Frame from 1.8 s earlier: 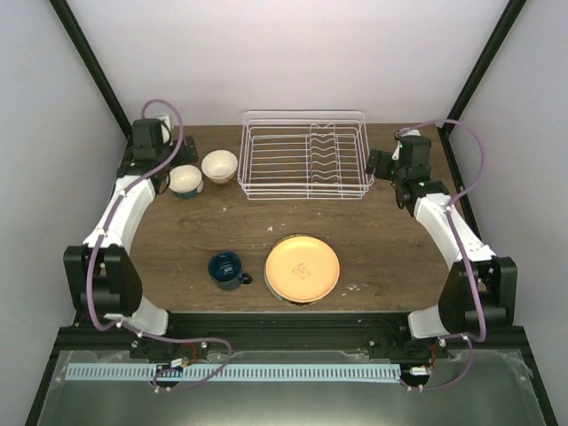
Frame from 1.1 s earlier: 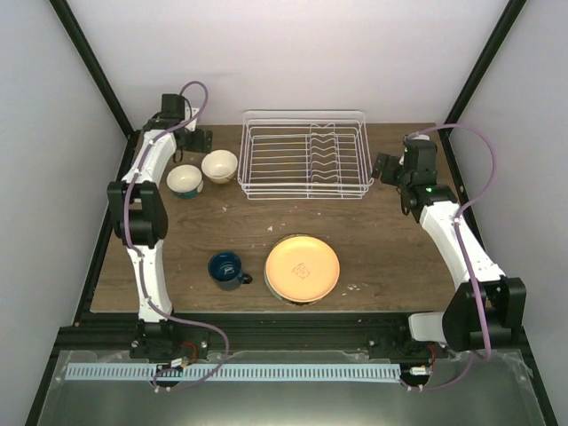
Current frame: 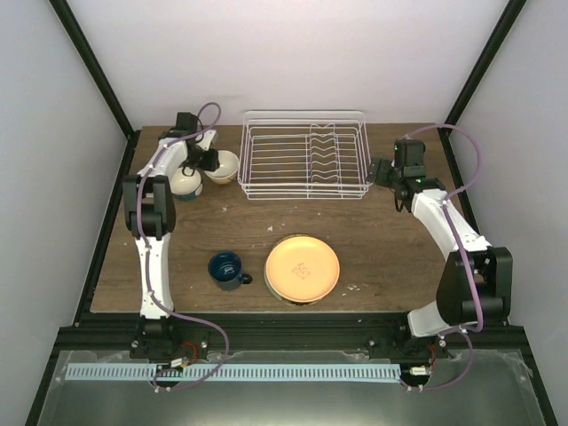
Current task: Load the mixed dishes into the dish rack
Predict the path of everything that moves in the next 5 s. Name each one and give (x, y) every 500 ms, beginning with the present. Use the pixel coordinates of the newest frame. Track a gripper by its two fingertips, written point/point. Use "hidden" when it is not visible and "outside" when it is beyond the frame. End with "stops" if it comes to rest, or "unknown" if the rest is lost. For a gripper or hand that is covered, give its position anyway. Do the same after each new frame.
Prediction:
cream bowl: (221, 167) (223, 167) (202, 153) (198, 143) (209, 138) stops
teal and white bowl: (185, 184) (185, 184) (176, 188) stops
robot's left gripper: (206, 165)/(216, 166) (210, 167)/(211, 167) (178, 159)/(179, 159) (185, 142)/(186, 142) (190, 138)/(192, 138) (196, 138)/(197, 137) (191, 136)/(193, 136) (191, 135)/(192, 135) (191, 134)/(193, 134) (191, 134)/(193, 134) (192, 138)/(193, 138)
robot's right gripper: (373, 166)/(405, 174) (371, 166)/(403, 173) (359, 158)/(391, 161) (348, 160)/(378, 159) (332, 163)/(355, 157) (339, 166)/(368, 164) (359, 179)/(391, 174) (366, 195)/(398, 190) (375, 193)/(408, 190) stops

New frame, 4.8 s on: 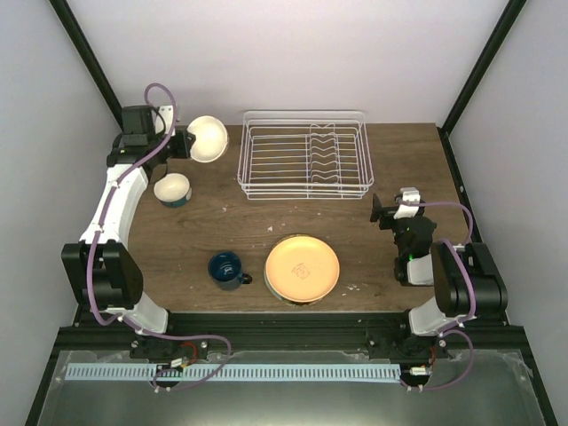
cream bowl: (208, 138) (208, 139) (208, 140) (213, 145) (230, 157) (259, 160) (268, 166) (270, 168) (271, 169) stops
robot's left gripper: (191, 137)/(193, 137) (192, 139)/(193, 139) (192, 137)/(193, 137) (197, 144)/(198, 144) (216, 153)/(218, 153) (247, 154)/(249, 154) (257, 160)/(258, 160) (260, 163)/(261, 163) stops
robot's right gripper: (375, 194)/(408, 192) (375, 194)/(408, 192) (375, 194)/(408, 192) (375, 194)/(408, 192) (361, 144)/(396, 139) (312, 155)/(328, 150) (291, 172)/(297, 170) (285, 171)/(291, 172) (283, 171)/(292, 170) (283, 171)/(294, 170) (281, 173)/(289, 173)

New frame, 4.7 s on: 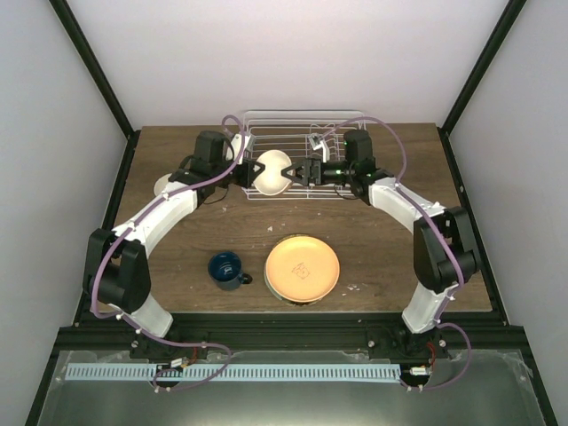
cream bowl: (272, 172) (272, 173) (272, 174) (271, 173) (270, 173) (269, 173) (270, 157) (273, 134) (274, 134) (271, 136) (271, 139)
robot's left gripper: (262, 166)/(263, 167) (262, 166)/(263, 166) (261, 167)/(263, 168) (261, 168)/(264, 169) (259, 167)/(268, 169) (255, 166)/(269, 170) (237, 160)/(258, 163) (208, 144)/(234, 147) (199, 151)/(227, 154) (196, 156)/(224, 158) (193, 163)/(222, 166)
robot's right gripper: (282, 174)/(292, 173) (281, 173)/(287, 174) (280, 175)/(286, 177) (279, 175)/(286, 177) (277, 171)/(285, 172) (275, 172)/(284, 172) (277, 165)/(287, 165) (274, 134)/(289, 130) (274, 145)/(292, 135) (268, 146)/(284, 131) (268, 148)/(280, 130)

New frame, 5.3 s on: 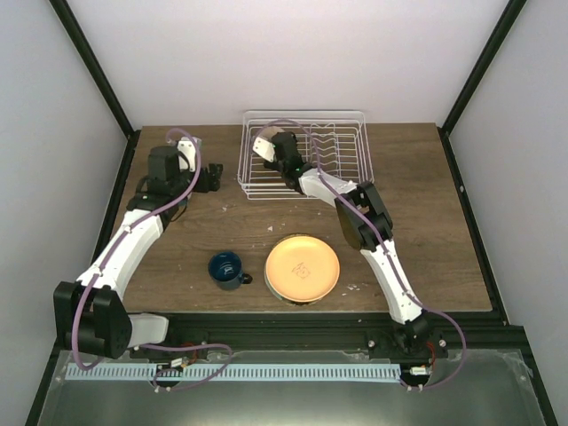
cream bowl: (271, 140) (271, 142) (270, 146) (270, 155) (269, 156) (266, 158) (265, 160) (264, 159) (265, 154) (265, 150) (265, 149)
robot's left gripper: (194, 165)/(222, 167) (195, 166)/(223, 168) (196, 166)/(223, 168) (196, 167)/(223, 168) (197, 167)/(224, 168) (197, 166)/(224, 168) (198, 167)/(225, 168) (199, 167)/(226, 167) (199, 164)/(226, 165) (198, 164)/(225, 165) (175, 167)/(203, 162)
robot's right gripper: (270, 153)/(278, 134) (269, 152)/(274, 133) (269, 160)/(273, 140) (271, 174)/(275, 146) (272, 178)/(276, 150) (273, 177)/(279, 148) (271, 174)/(279, 145) (260, 169)/(270, 140) (258, 167)/(269, 139) (270, 157)/(282, 132) (272, 161)/(284, 135)

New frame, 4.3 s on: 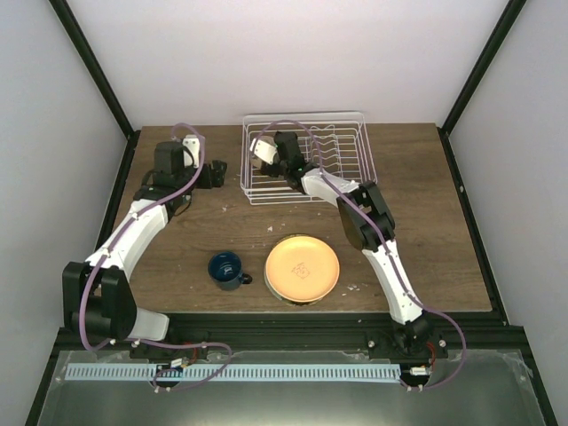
teal and white bowl: (172, 190) (172, 190) (172, 190) (172, 190) (173, 191) (174, 192) (176, 189) (184, 163) (199, 165) (210, 170) (217, 177)
robot's left gripper: (199, 164)/(226, 165) (189, 166)/(217, 165) (138, 186)/(166, 172) (137, 212)/(161, 196) (145, 213)/(165, 199) (158, 204)/(162, 201) (164, 202)/(166, 201) (168, 162)/(169, 161) (190, 168)/(191, 168) (203, 173)/(205, 172) (208, 180)/(209, 179)
robot's right gripper: (265, 161)/(277, 134) (272, 157)/(284, 132) (272, 144)/(289, 116) (276, 129)/(306, 109) (284, 155)/(312, 139) (284, 156)/(312, 142) (269, 161)/(295, 146) (244, 173)/(257, 165) (239, 179)/(248, 178) (231, 182)/(240, 180) (230, 180)/(238, 177)

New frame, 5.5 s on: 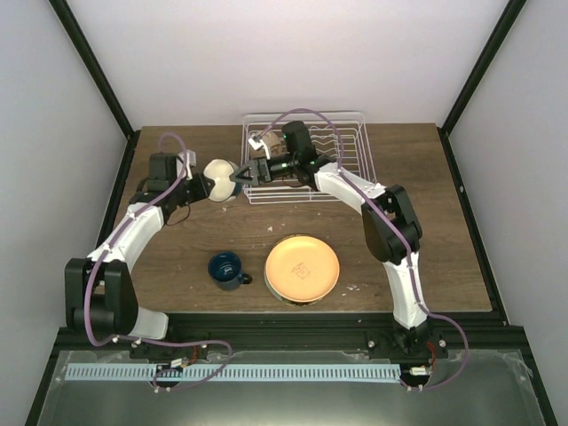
teal and white bowl: (222, 180) (229, 183) (227, 184) (226, 180) (225, 179) (224, 174) (230, 170) (243, 163) (261, 154) (275, 147) (281, 144)
robot's left gripper: (213, 183)/(214, 183) (219, 185)/(220, 184) (216, 186)/(218, 185) (216, 183)/(218, 182) (215, 181)/(223, 179) (210, 181)/(220, 177) (210, 182)/(223, 177) (213, 170)/(227, 165) (203, 171)/(217, 165) stops
robot's right gripper: (230, 180)/(238, 177) (229, 186)/(237, 183) (230, 190)/(239, 185) (230, 187)/(237, 184) (231, 185)/(237, 182) (231, 176)/(238, 172) (238, 172)/(246, 168) (246, 167)/(258, 162) (258, 158)/(274, 150) (270, 149)/(289, 136) (277, 156)/(292, 139)

